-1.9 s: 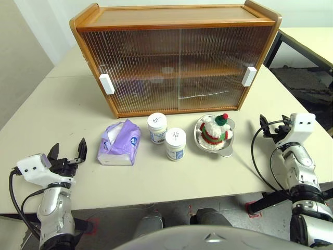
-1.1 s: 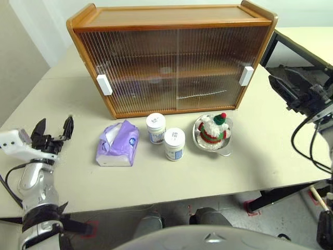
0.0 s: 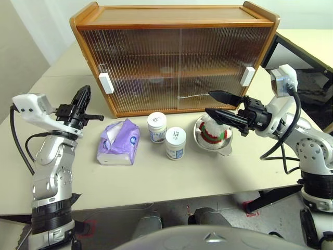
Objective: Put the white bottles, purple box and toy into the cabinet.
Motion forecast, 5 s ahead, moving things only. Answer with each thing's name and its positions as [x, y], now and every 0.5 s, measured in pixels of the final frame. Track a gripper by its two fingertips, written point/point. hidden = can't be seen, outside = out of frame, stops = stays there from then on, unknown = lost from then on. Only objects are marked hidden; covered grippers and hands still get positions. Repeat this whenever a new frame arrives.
ribbed glass sliding door: [138, 69] [138, 69] [138, 69] [138, 69] [138, 69] [138, 69] [138, 69] [145, 67] [166, 66] [186, 66] [185, 66]
left gripper: [86, 85]/[89, 85] [93, 80]/[95, 80] [97, 82]/[100, 82] [108, 82]/[110, 83] [104, 80]/[107, 81] [98, 78]/[100, 79] [97, 78]/[99, 78] [105, 78]/[107, 79] [128, 80]/[130, 81] [150, 80]/[152, 81] [159, 80]/[162, 81]

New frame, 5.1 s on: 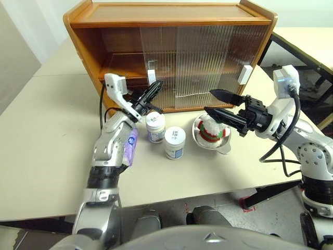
ribbed glass sliding door: [184, 66] [189, 66] [189, 66] [202, 65] [207, 65] [208, 65] [219, 67] stops
purple tissue pack: [119, 143] [119, 143] [119, 143] [119, 143] [119, 143] [119, 143] [127, 138] [125, 139] [125, 139] [128, 137] [131, 100]
white bottle: [158, 128] [158, 128] [158, 128] [158, 128] [158, 128] [158, 128] [165, 125] stops
white bottle: [176, 144] [176, 144] [176, 144] [176, 144] [176, 144] [176, 144] [183, 142] stops
left gripper: [160, 80]/[163, 81] [138, 79]/[142, 80] [148, 74]/[150, 75] [163, 72]/[165, 73] [166, 70]/[169, 71] [127, 67]/[140, 72] [90, 117]/[114, 119] [97, 134]/[120, 136] [106, 140]/[122, 142] [114, 138]/[118, 139] [116, 103]/[120, 104]
right gripper: [204, 108]/[209, 91] [203, 107]/[209, 90] [204, 107]/[209, 91] [204, 107]/[210, 91] [204, 107]/[210, 91] [201, 107]/[206, 90] [196, 108]/[198, 91] [195, 108]/[197, 91] [195, 108]/[198, 90] stops

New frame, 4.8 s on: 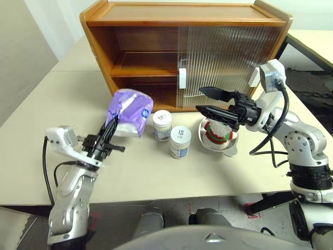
purple tissue pack: [130, 113] [133, 81] [137, 58] [141, 53] [146, 56] [149, 58] [149, 57] [146, 53] stops
left gripper: [114, 115]/[118, 116] [119, 84]/[123, 85] [124, 61]/[127, 61] [125, 54]/[133, 53] [121, 56]/[139, 52] [124, 57]/[143, 55] [147, 63]/[154, 64] [145, 66]/[147, 66] [142, 62]/[146, 64] [140, 76]/[156, 85] [143, 109]/[160, 123]

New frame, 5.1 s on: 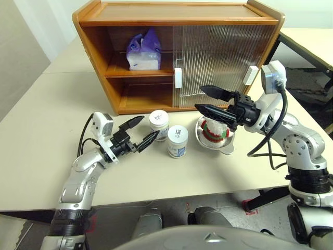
white bottle: [159, 126] [158, 126] [157, 126] [152, 115] [147, 105] [143, 97] [143, 91] [145, 91] stops
left gripper: [144, 116]/[160, 131] [148, 118]/[163, 131] [151, 119]/[166, 131] [146, 110]/[161, 119] [141, 102]/[157, 107] [137, 95]/[152, 98] [136, 91]/[151, 92] [132, 89]/[157, 91] [131, 91]/[152, 92] [130, 92]/[142, 93] [129, 94]/[132, 94]

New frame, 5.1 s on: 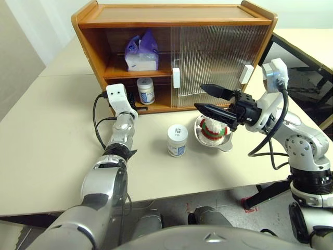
ribbed glass sliding door: [208, 65] [206, 64] [202, 64] [203, 63] [204, 63] [204, 63] [203, 63] stops
purple tissue pack: [141, 52] [139, 53] [135, 53] [136, 53] [136, 53] [136, 53] [135, 53] stops
white bottle: [146, 91] [147, 91] [155, 90] [157, 89] [159, 89] [160, 89] [159, 89] stops
white bottle: [177, 141] [174, 141] [174, 141] [174, 141] [174, 141] [174, 141] [172, 141] [169, 141] [165, 141] [150, 117] [136, 103]
left gripper: [129, 92]/[132, 92] [136, 90]/[139, 90] [144, 89]/[147, 89] [142, 101]/[151, 107] [141, 113]/[156, 126] [156, 135]/[164, 156] [162, 138]/[170, 159] [163, 137]/[172, 155] [163, 135]/[175, 151] [146, 115]/[161, 122] [131, 102]/[147, 105]

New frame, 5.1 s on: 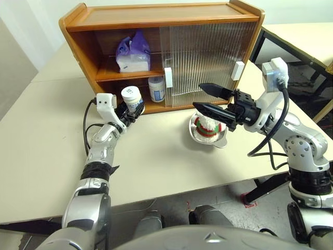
ribbed glass sliding door: [201, 63] [201, 63] [201, 63] [201, 63] [202, 63] [204, 64] [202, 64] [188, 65] [163, 67] [141, 68] [141, 68]
purple tissue pack: [133, 54] [133, 54] [133, 54] [133, 54] [134, 54] [139, 53] [137, 54] [136, 54] [136, 53] [142, 53] [142, 53]
white bottle: [157, 89] [157, 89] [157, 89] [157, 89] [158, 89] [161, 89] [159, 89] [158, 89] [159, 89] [164, 88] [164, 88]
white bottle: [133, 101] [126, 94] [131, 93] [131, 94] [132, 94] [135, 93] [134, 94] [133, 94] [133, 94] [139, 92] [139, 92]
left gripper: [129, 99]/[145, 102] [119, 94]/[135, 95] [121, 92]/[141, 93] [119, 95]/[142, 96] [129, 98]/[149, 100] [177, 90]/[185, 94] [193, 74]/[197, 75] [167, 74]/[170, 75] [136, 77]/[139, 77] [124, 78]/[129, 79] [160, 72]/[173, 76]

